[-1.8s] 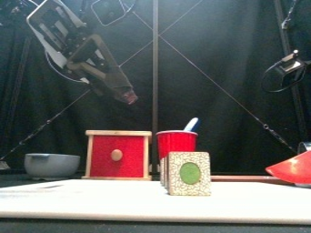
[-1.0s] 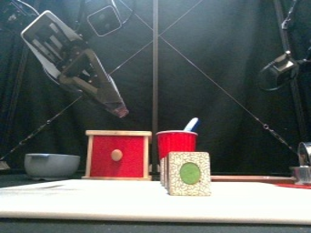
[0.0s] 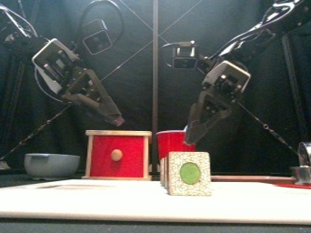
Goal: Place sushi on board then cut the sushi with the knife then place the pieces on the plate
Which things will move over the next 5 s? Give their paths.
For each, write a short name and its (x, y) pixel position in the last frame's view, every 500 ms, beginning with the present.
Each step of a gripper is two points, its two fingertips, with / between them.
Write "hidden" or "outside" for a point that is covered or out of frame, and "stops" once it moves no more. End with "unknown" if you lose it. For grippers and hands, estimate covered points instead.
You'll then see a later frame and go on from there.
toy sushi piece with red dot: (173, 172) (173, 172) (173, 172) (190, 163) (208, 155) (224, 155) (225, 171) stops
left gripper: (121, 124)/(117, 125) (119, 125)/(115, 126) (117, 128)/(113, 128) (116, 129)/(112, 130) stops
right gripper: (189, 144)/(185, 143) (174, 164)/(171, 161) (174, 170)/(172, 168) (191, 162)/(189, 160) (209, 155)/(206, 153) (225, 155)/(222, 154) (220, 164)/(218, 162) (202, 145)/(199, 144) (182, 136)/(179, 135) (178, 155)/(175, 153) (184, 167)/(182, 164)

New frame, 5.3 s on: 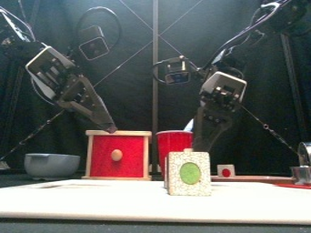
toy sushi piece with green dot: (196, 161) (240, 150) (240, 165) (242, 167) (243, 169) stops
toy sushi piece with red dot: (182, 173) (182, 173) (182, 173) (182, 173) (182, 173) (182, 173) (182, 173) (197, 163) (224, 167) (251, 170) (267, 172)
right gripper: (198, 160)/(196, 158) (241, 149)/(239, 147) (241, 164)/(238, 163) (223, 159)/(220, 158) (206, 154)/(202, 153) (189, 149)/(185, 147) (185, 170)/(181, 166) (201, 163)/(197, 161) (225, 165)/(222, 162) (250, 166)/(246, 164) (248, 153)/(244, 151)

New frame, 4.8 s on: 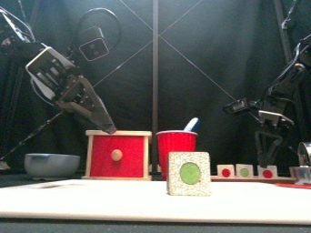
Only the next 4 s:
toy sushi piece with green dot: (189, 174) (189, 174) (189, 174) (189, 174) (190, 153) (217, 139) (245, 141) (258, 153) hidden
left gripper: (114, 132)/(110, 132) (114, 132)/(110, 132) (114, 132)/(110, 132) (114, 132)/(110, 132) (114, 132)/(110, 132) (114, 132)/(110, 132) (117, 130)/(113, 130) (120, 128)/(116, 129) (120, 128)/(116, 129)
right gripper: (264, 167)/(260, 165) (226, 134)/(222, 131) (197, 135)/(192, 133) (191, 163)/(185, 158) (190, 154)/(185, 151) (216, 142)/(214, 140) (244, 143)/(242, 141) (258, 157)/(255, 155) (260, 170)/(257, 168)

